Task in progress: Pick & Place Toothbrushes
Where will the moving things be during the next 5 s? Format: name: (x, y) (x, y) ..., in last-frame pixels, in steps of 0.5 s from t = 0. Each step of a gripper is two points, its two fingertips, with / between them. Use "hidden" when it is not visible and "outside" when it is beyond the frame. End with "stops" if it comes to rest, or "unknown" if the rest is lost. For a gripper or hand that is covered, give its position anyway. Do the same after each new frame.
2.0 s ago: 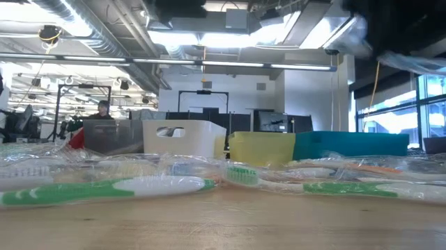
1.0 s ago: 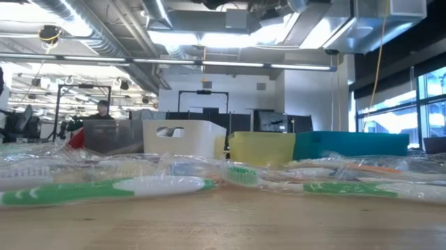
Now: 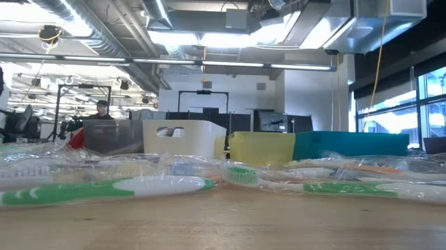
wrapped blue and white toothbrush: (275, 1) (262, 12) (248, 22) (240, 33) (254, 61) (255, 101) (253, 131) (257, 135) (268, 138) stops
white plastic bin: (184, 140) (184, 140) (184, 140) (184, 140) (184, 140) (184, 140) (184, 140) (187, 140) (194, 140) stops
robot's left gripper: outside outside outside (244, 29)/(244, 30) (260, 68)/(260, 68) (255, 117)/(254, 117) (254, 136)/(253, 137) (257, 142)/(256, 143) (267, 138)/(260, 142) (265, 126)/(258, 132) (255, 51)/(250, 54)
robot's right gripper: outside outside outside outside outside outside outside outside outside outside (341, 0)/(334, 0)

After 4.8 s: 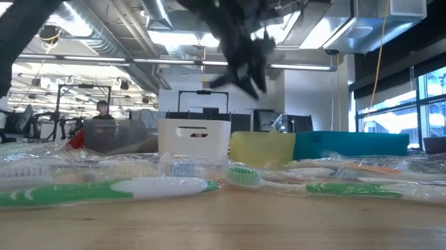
wrapped orange and white toothbrush: (367, 169) (367, 169) (367, 169) (367, 169) (367, 169) (369, 169) (371, 169) (367, 168) (363, 167) (357, 145) (348, 73)
robot's left gripper: (265, 91)/(258, 97) (230, 16)/(226, 11) (204, 32)/(197, 24) (210, 28)/(204, 19) (211, 1)/outside outside outside outside outside (205, 10)/outside (203, 2)/outside
robot's right gripper: outside (346, 5)/(332, 7) (369, 60)/(352, 67) (382, 90)/(359, 105) (382, 113)/(366, 127) (374, 144)/(370, 152) (380, 172)/(379, 176) (380, 173)/(379, 176) (381, 174)/(381, 175) (367, 158)/(367, 159) (335, 74)/(335, 75)

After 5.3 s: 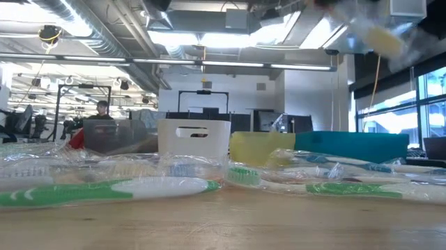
wrapped orange and white toothbrush: (341, 12) hidden hidden hidden hidden hidden (237, 9) (174, 33) (156, 70) (147, 96) (141, 109)
robot's left gripper: outside outside outside outside outside outside outside (177, 28)/(178, 27) (161, 65)/(162, 65) (155, 93)/(156, 93) (153, 108)/(154, 108)
robot's right gripper: (319, 5)/(318, 8) outside outside outside outside outside outside outside outside outside outside

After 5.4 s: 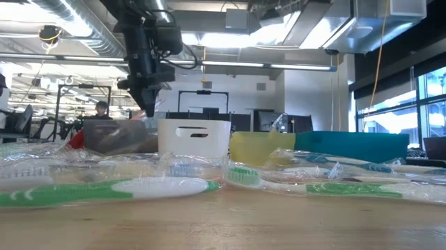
wrapped orange and white toothbrush: (136, 119) (134, 122) (128, 142) stops
robot's left gripper: (150, 117)/(151, 117) (146, 118)/(148, 118) (145, 119)/(150, 118) (144, 104)/(150, 102) (160, 45)/(158, 34) (135, 66)/(117, 60) (133, 124)/(114, 125) (131, 145)/(112, 146) (129, 162)/(109, 165) (124, 173)/(112, 174) (118, 173)/(117, 173)

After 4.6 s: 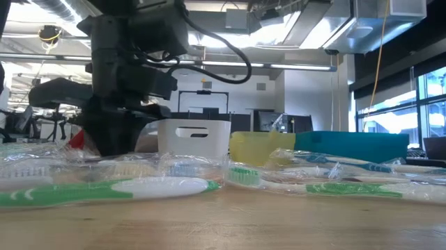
wrapped purple and white toothbrush: (115, 162) (114, 160) (122, 110) (201, 37) (223, 49) (215, 90) (201, 100) (202, 110) (203, 112) (202, 127) (201, 132)
robot's left gripper: (123, 173)/(115, 174) (116, 168)/(116, 168) (135, 111)/(135, 111) (221, 25)/(221, 25) (238, 38)/(238, 38) (229, 74)/(229, 74) (219, 87)/(219, 87) (220, 97)/(220, 97) (221, 99)/(221, 99) (220, 116)/(220, 116) (220, 121)/(222, 120)
robot's right gripper: outside outside outside outside (333, 7)/(333, 7) outside (336, 10)/(336, 10) (327, 20)/(327, 19) (326, 27)/(326, 27) stops

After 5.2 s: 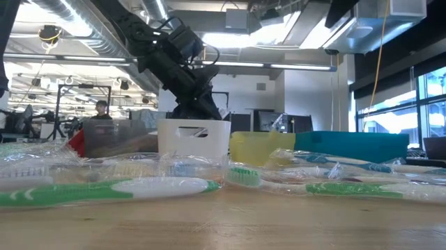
wrapped teal and white toothbrush: (366, 165) (366, 165) (366, 165) (366, 165) (366, 165) (366, 165) (366, 165) (366, 165) (367, 166) (367, 167) (362, 143)
robot's left gripper: (219, 123)/(221, 120) (217, 120)/(223, 113) (215, 48)/(220, 38) (211, 33)/(215, 23) (208, 39)/(213, 29) (207, 42)/(211, 32) (206, 44)/(210, 35) (207, 42)/(211, 32) (207, 41)/(211, 31) (206, 44)/(210, 35) (207, 41)/(210, 31)
robot's right gripper: (327, 28)/(327, 28) (334, 30)/(332, 31) (357, 27)/(351, 36) (379, 68)/(369, 78) (391, 125)/(385, 130) (397, 133)/(393, 140) (408, 137)/(403, 143) (424, 173)/(418, 179) (415, 181)/(412, 184) (415, 183)/(414, 184) (403, 139)/(403, 140)

